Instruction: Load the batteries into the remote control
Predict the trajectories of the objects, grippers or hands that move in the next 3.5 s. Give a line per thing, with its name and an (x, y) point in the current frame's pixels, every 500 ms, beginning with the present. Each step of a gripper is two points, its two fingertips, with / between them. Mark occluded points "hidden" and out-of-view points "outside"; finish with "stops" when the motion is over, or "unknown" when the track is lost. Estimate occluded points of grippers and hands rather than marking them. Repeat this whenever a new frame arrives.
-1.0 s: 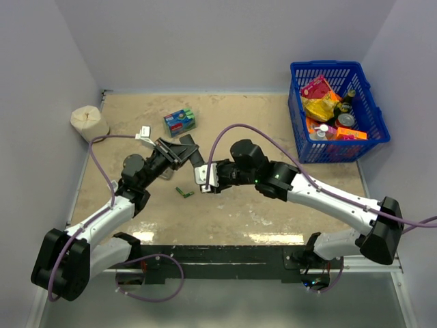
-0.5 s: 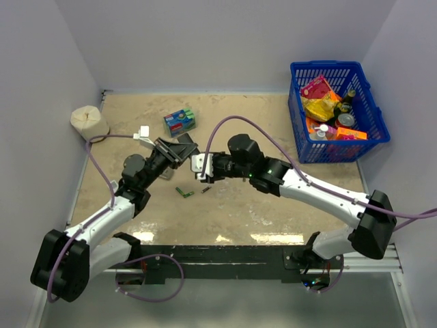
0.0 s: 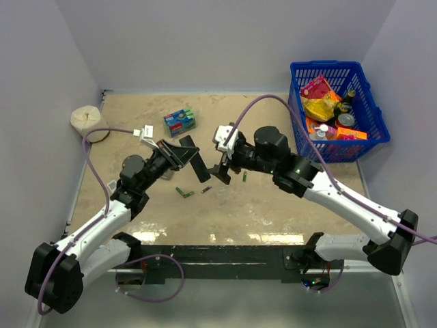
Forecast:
black remote control: (195, 159) (195, 160) (193, 161) (213, 163) (262, 170) (273, 183) stops
robot's left gripper: (196, 148)/(198, 148) (195, 149)/(196, 148) (193, 149)/(195, 148) (185, 149)/(194, 147) (141, 141)/(163, 138) (116, 149)/(142, 142) (89, 147)/(118, 137) (60, 148)/(90, 133)
robot's right gripper: (206, 169)/(216, 142) (197, 175)/(214, 158) (189, 176)/(201, 165) (203, 176)/(210, 170) (263, 179)/(273, 178) (266, 192)/(280, 192) (261, 161)/(284, 162) (319, 118)/(349, 125)

